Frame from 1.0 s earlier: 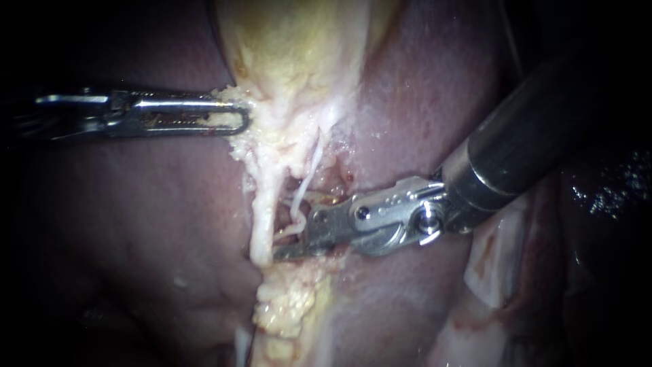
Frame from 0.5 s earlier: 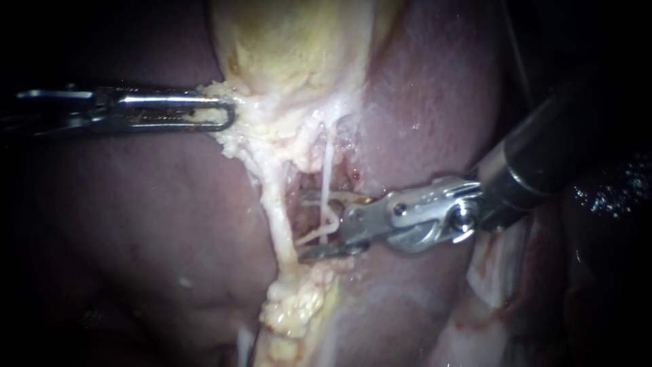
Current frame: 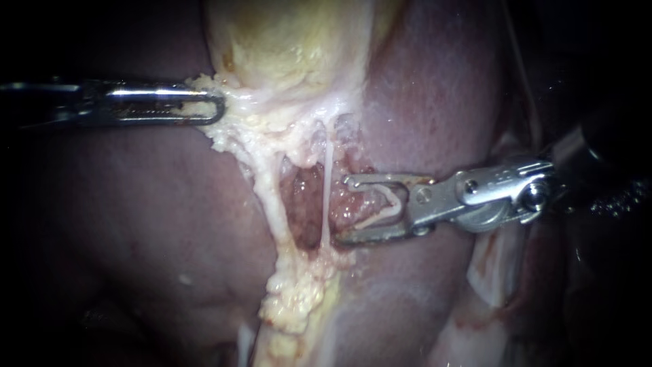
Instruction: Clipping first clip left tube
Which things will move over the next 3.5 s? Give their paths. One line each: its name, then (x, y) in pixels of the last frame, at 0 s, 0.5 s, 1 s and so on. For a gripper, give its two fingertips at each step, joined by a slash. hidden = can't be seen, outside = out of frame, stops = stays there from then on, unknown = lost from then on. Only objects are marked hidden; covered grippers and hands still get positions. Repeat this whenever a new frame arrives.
white surgical clip: (375, 208) (360, 216) (344, 224) (329, 232) (287, 255) (269, 263) (266, 275) (260, 272)
thick white tissue tube: (275, 214) (274, 214) (274, 214) (273, 214) (267, 214) (260, 216) stops
right gripper: (344, 180)/(335, 239) (328, 191)/(320, 248) (312, 201)/(305, 257) (296, 211)/(290, 266) (267, 227)/(250, 287) (251, 236)/(229, 288) (232, 252)/(225, 302) (223, 260)/(221, 286)

